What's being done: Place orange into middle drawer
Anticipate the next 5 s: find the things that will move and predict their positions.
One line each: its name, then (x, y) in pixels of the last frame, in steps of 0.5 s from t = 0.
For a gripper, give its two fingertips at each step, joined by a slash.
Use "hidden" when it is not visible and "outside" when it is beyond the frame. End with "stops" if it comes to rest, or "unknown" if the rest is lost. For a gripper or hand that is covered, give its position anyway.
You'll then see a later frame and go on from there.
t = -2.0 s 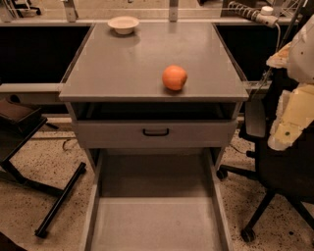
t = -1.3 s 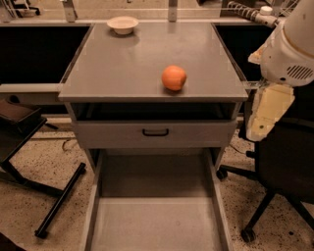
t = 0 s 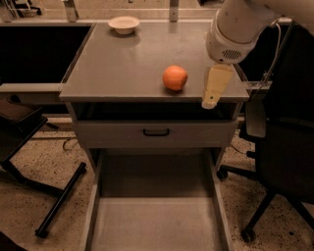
orange: (175, 78) (175, 78) (175, 78) (175, 78) (175, 78) (175, 78) (175, 78) (175, 77) (175, 76) (177, 79) (181, 88)
robot gripper with cream fingers: (208, 106)/(208, 43) (186, 97)/(187, 43) (177, 93)/(179, 45) (175, 92)/(177, 48) (173, 91)/(176, 51) (174, 93)/(176, 55) (174, 96)/(177, 59) (174, 97)/(177, 64) (173, 91)/(176, 70) (175, 94)/(178, 73) (177, 103)/(180, 82)

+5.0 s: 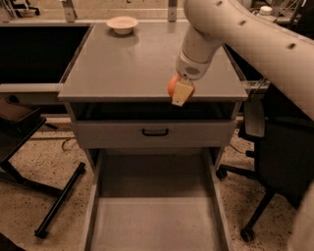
orange: (181, 88) (175, 100) (178, 100) (184, 95) (204, 83) (207, 107) (189, 135) (183, 143) (179, 153) (183, 181) (180, 202)
robot gripper with cream fingers: (177, 103)/(180, 82) (170, 115)/(173, 94) (172, 115)/(175, 94) (177, 111)/(180, 89) (195, 100)/(199, 78) (198, 124)/(201, 100) (182, 149)/(185, 125) (176, 156)/(180, 133) (173, 166)/(176, 144) (175, 192)/(178, 174) (171, 211)/(174, 197)

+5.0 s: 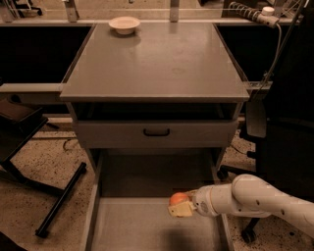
orange: (180, 202) (178, 204) (173, 209) (164, 214) (157, 221) (151, 229) (146, 222) (147, 209) (150, 202) stops
robot gripper with cream fingers: (171, 211)/(174, 197) (169, 213)/(173, 199) (164, 217)/(168, 203) (155, 221)/(159, 208) (148, 229)/(152, 216) (142, 238)/(146, 225) (136, 230)/(141, 218) (136, 217)/(141, 205) (140, 208)/(144, 198) stops

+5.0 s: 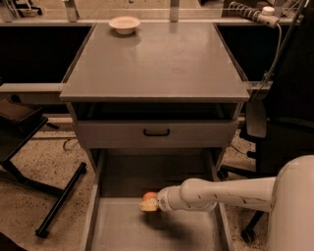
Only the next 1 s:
robot gripper with cream fingers: (141, 206)/(145, 197) (140, 208)/(145, 197) (135, 211)/(144, 199)

